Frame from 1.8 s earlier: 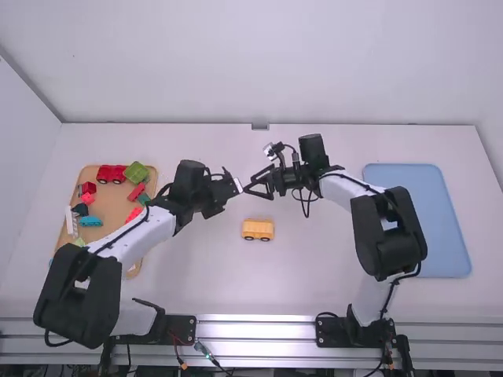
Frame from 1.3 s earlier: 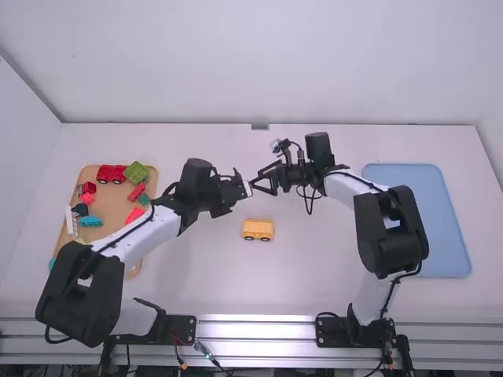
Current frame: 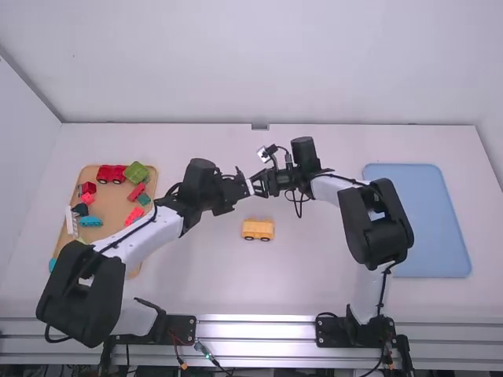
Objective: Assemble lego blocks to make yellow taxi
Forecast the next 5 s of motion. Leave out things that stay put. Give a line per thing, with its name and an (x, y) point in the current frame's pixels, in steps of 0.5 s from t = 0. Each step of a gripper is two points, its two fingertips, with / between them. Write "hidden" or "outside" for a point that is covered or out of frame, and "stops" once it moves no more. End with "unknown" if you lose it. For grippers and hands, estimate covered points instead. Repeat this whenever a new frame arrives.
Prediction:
small yellow lego block: hidden hidden hidden hidden hidden hidden (238, 157) (238, 157) (250, 161) (279, 184) (295, 208)
robot's left gripper: (238, 185)/(240, 191) (238, 185)/(240, 191) (239, 185)/(241, 191) (239, 178)/(242, 183) (240, 166)/(245, 171) (239, 161)/(244, 164) (238, 161)/(243, 164) (236, 160)/(243, 164) (228, 163)/(255, 178) (202, 162)/(229, 175) (191, 157)/(218, 169)
robot's right gripper: (241, 188)/(244, 184) (241, 188)/(243, 185) (241, 187)/(243, 182) (240, 179)/(242, 172) (238, 166)/(241, 159) (239, 160)/(241, 153) (236, 159)/(239, 152) (236, 158)/(238, 153) (244, 157)/(248, 154) (273, 174)/(279, 171) (290, 215)/(293, 207)

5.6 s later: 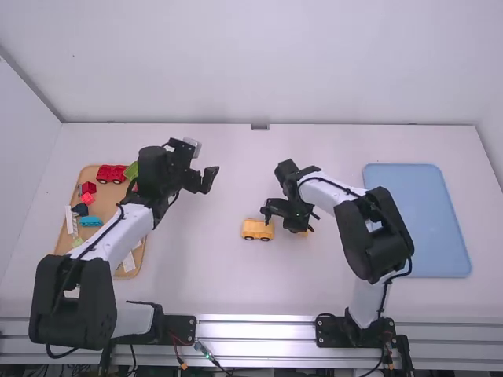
small yellow lego block: (299, 230) (299, 230) (299, 231) (299, 231) (299, 230) (299, 230) (297, 229) (286, 225) (277, 223) (272, 219) (267, 215)
robot's left gripper: (191, 156)/(218, 168) (191, 156)/(218, 169) (215, 172)/(231, 198) (243, 194)/(244, 225) (257, 203)/(255, 235) (256, 203)/(255, 234) (255, 206)/(254, 236) (255, 211)/(254, 241) (257, 218)/(255, 246) (258, 219)/(257, 237) (258, 215)/(258, 232)
robot's right gripper: (293, 231)/(294, 222) (291, 241)/(295, 214) (290, 225)/(295, 195) (295, 243)/(300, 214) (296, 239)/(298, 221) (298, 236)/(300, 224) (298, 234)/(299, 226) (288, 230)/(287, 222) (277, 227)/(276, 219) (275, 221)/(275, 212) (267, 218)/(267, 210)

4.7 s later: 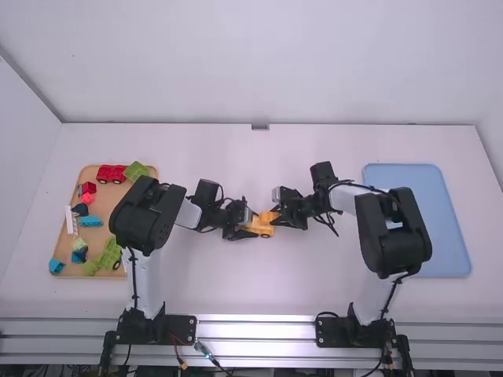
small yellow lego block: (270, 217) (266, 215) (262, 212) (262, 215) (262, 219) stops
robot's right gripper: (271, 222)/(270, 214) (267, 219)/(267, 210) (260, 219)/(260, 210) (261, 221)/(261, 212) (260, 224)/(260, 215) stops

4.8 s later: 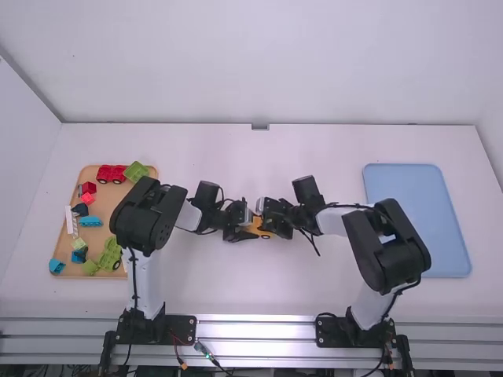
small yellow lego block: (261, 222) (261, 222) (263, 222) (263, 223) (263, 223) (262, 223) (260, 221) (266, 211) (354, 193) (387, 201) (402, 215)
yellow lego car base with wheels: (258, 229) (258, 229) (259, 228) (260, 229) (261, 229) (260, 228) (259, 227) (266, 217) (354, 198) (385, 205) (398, 218)
robot's left gripper: (259, 219)/(259, 236) (259, 219)/(258, 236) (259, 219)/(259, 236) (260, 220)/(260, 237) (258, 215)/(259, 242) (243, 197)/(247, 226) (237, 188)/(242, 218) (234, 187)/(240, 218) (230, 181)/(237, 212) (229, 175)/(238, 205) (222, 163)/(238, 189)
robot's right gripper: (258, 227)/(259, 219) (258, 227)/(259, 218) (260, 229)/(261, 217) (259, 228)/(261, 210) (268, 229)/(272, 199) (263, 237)/(268, 209) (251, 235)/(255, 215) (254, 228)/(258, 213) (339, 189)/(354, 180) (385, 210)/(402, 209) (380, 194)/(412, 194)

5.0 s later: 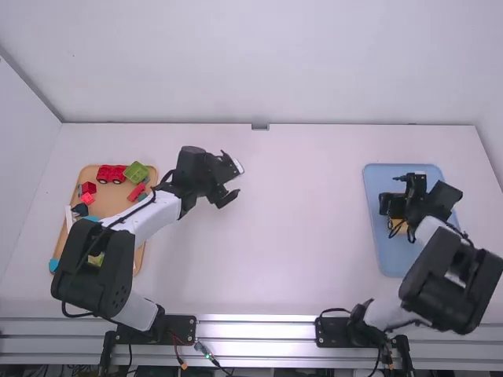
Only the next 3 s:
robot's left gripper: (222, 163)/(238, 189) (186, 152)/(219, 165) (159, 160)/(189, 164) (154, 192)/(171, 193) (164, 221)/(169, 221) (164, 220)/(164, 220) (161, 216)/(161, 216)
robot's right gripper: (380, 194)/(412, 194) (331, 176)/(365, 164) (343, 178)/(374, 172) (349, 206)/(366, 206) (351, 224)/(356, 224) (359, 217)/(359, 217) (360, 216)/(360, 216)

